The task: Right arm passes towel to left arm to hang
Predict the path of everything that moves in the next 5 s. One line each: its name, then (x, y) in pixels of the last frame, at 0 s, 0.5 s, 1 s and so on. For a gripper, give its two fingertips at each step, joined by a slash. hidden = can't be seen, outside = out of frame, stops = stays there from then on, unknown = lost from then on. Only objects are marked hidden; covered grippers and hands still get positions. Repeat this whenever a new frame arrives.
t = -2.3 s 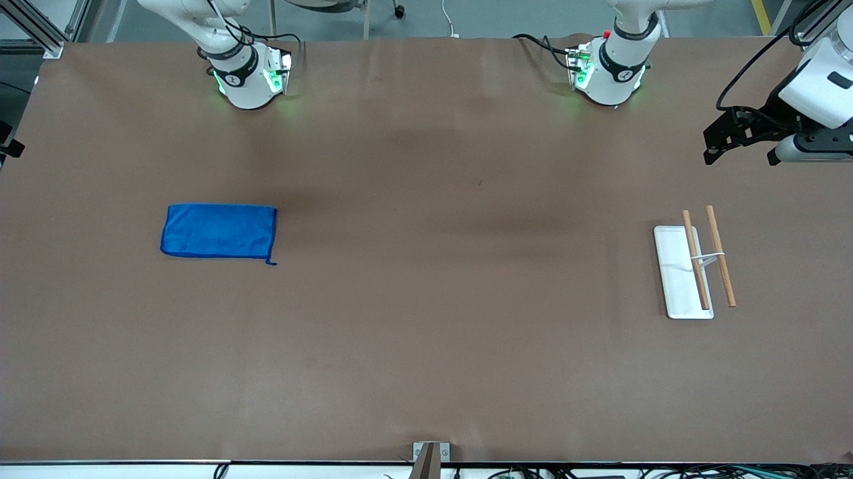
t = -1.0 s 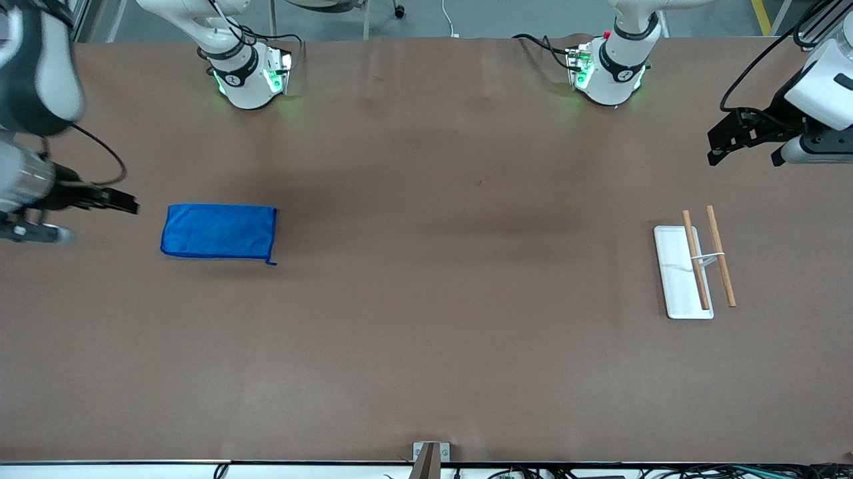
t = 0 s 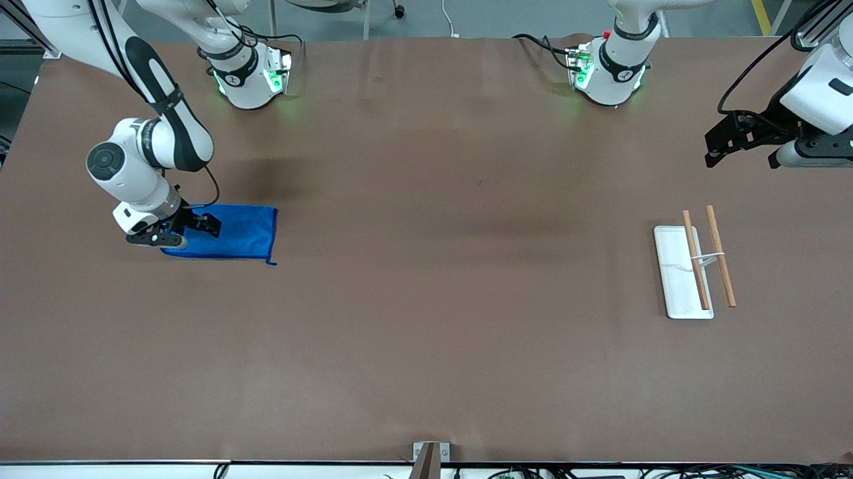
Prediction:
blue towel: (219, 232) (219, 232) (220, 232) (221, 232) (216, 225) (231, 222) (342, 225) (423, 192) (458, 160) (480, 144) (489, 151)
robot's left gripper: (709, 163)/(767, 164) (709, 163)/(767, 164) (709, 163)/(767, 164) (709, 164)/(767, 165) (709, 164)/(767, 165) (705, 163)/(763, 165) (645, 188)/(683, 200) (595, 213)/(605, 227) (537, 219)/(527, 223) (528, 203)/(503, 200) (501, 190)/(472, 190)
robot's right gripper: (182, 233)/(214, 234) (181, 236)/(212, 235) (186, 236)/(212, 235) (199, 235)/(201, 235) (183, 219)/(185, 219) (217, 226)/(219, 226) (329, 225)/(330, 224) (417, 192)/(418, 191) (462, 154)/(462, 154) (473, 147)/(473, 147) (488, 155)/(488, 155)

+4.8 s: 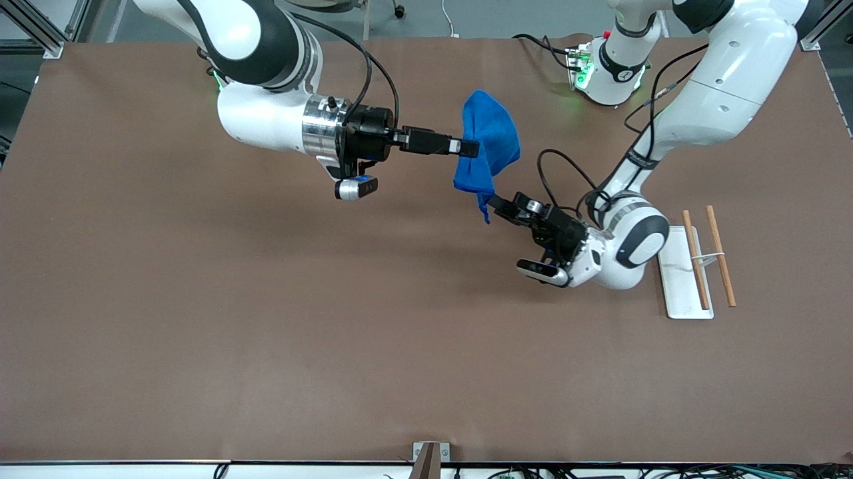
blue towel: (486, 144) (492, 159) (498, 169) (504, 179) (513, 189) (551, 218) (590, 247) (627, 270) (659, 263) (677, 259) (676, 255)
robot's left gripper: (516, 196)/(487, 194) (496, 183)/(466, 184) (504, 189)/(481, 188) (505, 193)/(503, 193) (548, 209)/(547, 209) (587, 224)/(586, 223) (610, 241)/(610, 241) (623, 258)/(624, 258) (668, 256)/(669, 255) (696, 249)/(697, 249) (693, 240)/(694, 239)
robot's right gripper: (481, 148)/(481, 148) (490, 161)/(490, 161) (491, 162)/(491, 163) (490, 163)/(490, 163) (487, 168)/(488, 169) (418, 203)/(428, 202) (332, 244)/(354, 241) (203, 254)/(233, 254) (83, 220)/(124, 224) (7, 164)/(55, 174) outside/(15, 146)

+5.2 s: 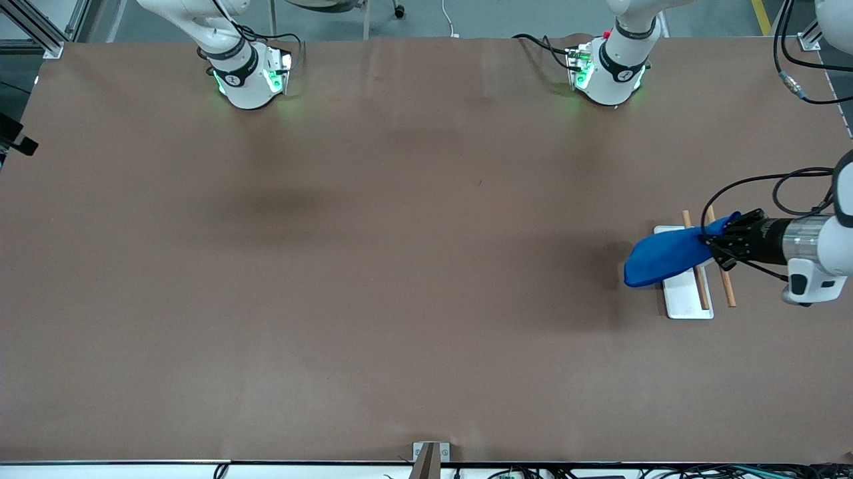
blue towel: (673, 253) (691, 253) (710, 254) (726, 254) (723, 254) (704, 254) (696, 254) stops
robot's left gripper: (701, 238)/(702, 237) (739, 236)/(740, 235) (760, 245)/(761, 244) (782, 251)/(783, 250) (775, 254)/(779, 251) (773, 259)/(797, 248) (810, 266)/(851, 250) (796, 237)/(851, 229) (772, 187)/(836, 183) (732, 163)/(792, 163) (713, 138)/(772, 138)

